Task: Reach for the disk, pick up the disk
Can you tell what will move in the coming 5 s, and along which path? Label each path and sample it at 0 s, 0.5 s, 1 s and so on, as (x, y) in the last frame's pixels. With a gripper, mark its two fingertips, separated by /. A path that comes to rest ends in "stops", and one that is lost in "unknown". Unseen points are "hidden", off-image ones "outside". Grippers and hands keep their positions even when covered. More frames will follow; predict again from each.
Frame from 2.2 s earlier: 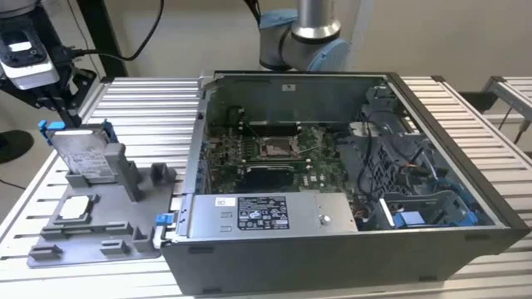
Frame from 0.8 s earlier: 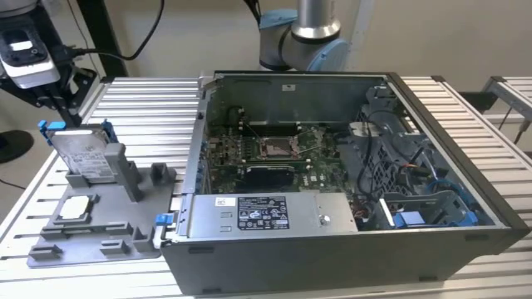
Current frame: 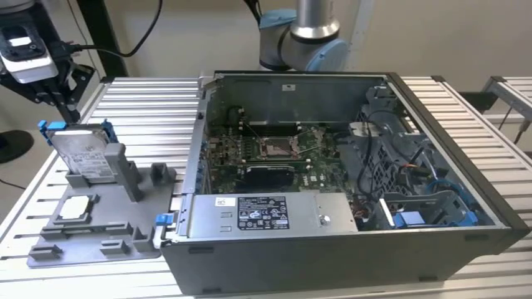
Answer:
gripper: (76, 128)/(76, 128) (70, 126)/(70, 126) (64, 125)/(64, 125) (59, 125)/(59, 125) stops

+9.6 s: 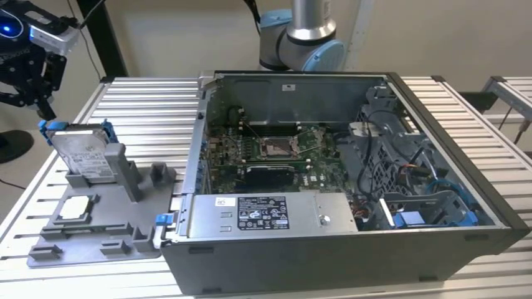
gripper: (52, 126)/(52, 126) (51, 126)/(51, 126) (51, 126)/(51, 126) (51, 127)/(51, 127) (53, 127)/(53, 127) (54, 127)/(54, 127) (54, 127)/(54, 127) (54, 127)/(54, 127) (54, 127)/(54, 127) (63, 106)/(35, 138) (63, 106)/(35, 138)

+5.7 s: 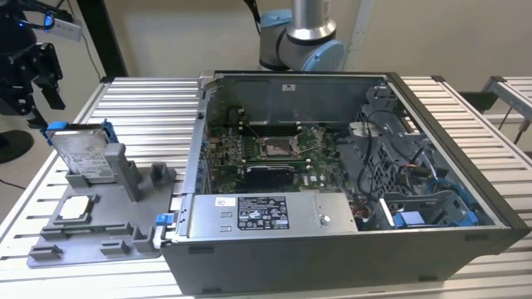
gripper: (63, 106)/(35, 138) (64, 107)/(35, 139) (64, 109)/(37, 141) (65, 111)/(39, 143) (66, 113)/(41, 145) (67, 115)/(43, 147) (68, 117)/(45, 149) (69, 119)/(47, 151) (71, 122)/(49, 154) (73, 124)/(51, 156) (76, 127)/(55, 160)

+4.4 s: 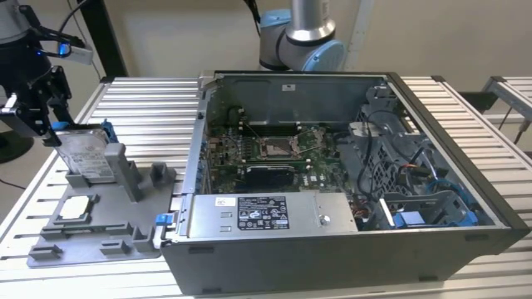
gripper: (72, 124)/(50, 156) (75, 127)/(54, 159) (78, 128)/(57, 160) (78, 130)/(57, 162) (80, 131)/(60, 163) (82, 133)/(62, 164) (83, 135)/(64, 166) stops

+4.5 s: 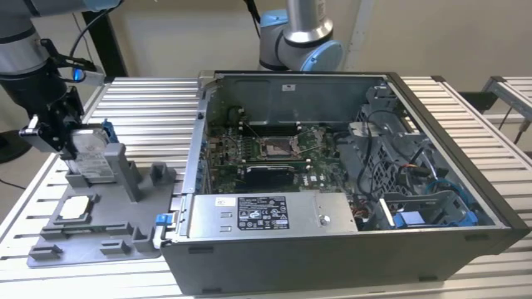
hard disk in blue caddy: (86, 153) (87, 152) (87, 152) (88, 151) (88, 150) (87, 148) (87, 146) (86, 144) (86, 142) (85, 140) (84, 139)
gripper: (85, 138)/(67, 169) (85, 138)/(67, 169) (80, 157)/(80, 157) (80, 157)/(80, 157) (80, 157)/(80, 157) (79, 157)/(79, 157) (78, 154)/(78, 154) (77, 152)/(77, 152) (75, 150)/(75, 150) (74, 149)/(74, 149) (73, 147)/(73, 147)

